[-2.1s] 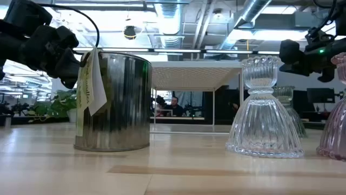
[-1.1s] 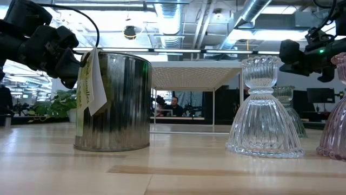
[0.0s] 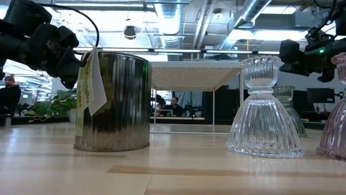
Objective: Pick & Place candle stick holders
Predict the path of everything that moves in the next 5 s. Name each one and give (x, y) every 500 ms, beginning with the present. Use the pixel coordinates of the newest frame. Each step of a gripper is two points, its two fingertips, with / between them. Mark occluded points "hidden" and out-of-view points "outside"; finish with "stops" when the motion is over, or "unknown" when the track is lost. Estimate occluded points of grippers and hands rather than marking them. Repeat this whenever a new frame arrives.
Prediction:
left gripper: (96, 75)/(92, 76) (105, 51)/(102, 52) (107, 42)/(105, 43) (111, 41)/(109, 43) (117, 44)/(115, 46) outside outside outside outside outside outside
right gripper: (279, 69)/(281, 70) (277, 68)/(278, 69) (270, 40)/(273, 43) (267, 14)/(272, 18) (264, 8)/(271, 12) (267, 6)/(274, 9) (269, 4)/(276, 8) stops

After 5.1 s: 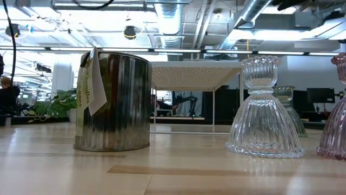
tall gold candlestick holder: hidden hidden hidden hidden hidden hidden hidden hidden hidden (110, 13) (130, 16)

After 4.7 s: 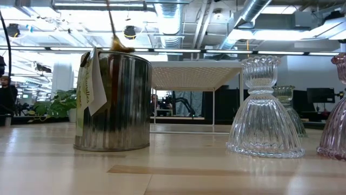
tall gold candlestick holder: (110, 13) (143, 18) (163, 22) (165, 22) (168, 23) (170, 23) (170, 22) (170, 26) (168, 31) (166, 40) (168, 42)
right gripper: outside outside (167, 2)/(170, 3) (159, 6)/(161, 8) (158, 10)/(160, 11) (160, 7)/(162, 9) (163, 9)/(164, 10) (165, 18)/(167, 19) (167, 28)/(168, 29) (164, 39)/(165, 41) (166, 42)/(167, 44)

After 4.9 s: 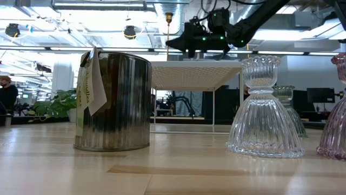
right gripper: (165, 42)/(167, 44) (166, 42)/(167, 44) (167, 42)/(168, 44) (167, 44)/(168, 45) (167, 46)/(169, 48) (170, 46)/(171, 49) (176, 43)/(178, 48) (233, 29)/(236, 35) (288, 28)/(303, 34) (288, 39)/(319, 44) (287, 39)/(321, 44)

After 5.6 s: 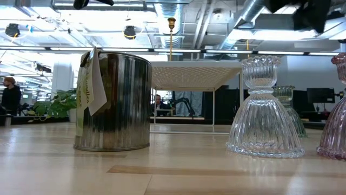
short gold candlestick holder: hidden hidden hidden hidden hidden hidden hidden hidden hidden (329, 65) (296, 65)
right gripper: (295, 30)/(321, 34) outside outside outside outside outside outside outside outside (324, 28)/(333, 31) (292, 33)/(299, 35)

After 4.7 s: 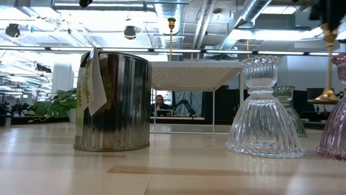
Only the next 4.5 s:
short gold candlestick holder: (329, 65) (279, 60) (239, 52) (211, 54) (202, 56) (201, 58) stops
right gripper: (324, 28)/(333, 31) (276, 30)/(282, 32) (239, 26)/(243, 27) (212, 32)/(216, 33) (201, 37)/(206, 39) (200, 39)/(205, 41) (198, 40)/(204, 42) (196, 41)/(204, 42) (195, 41)/(203, 42) (210, 22)/(214, 28)

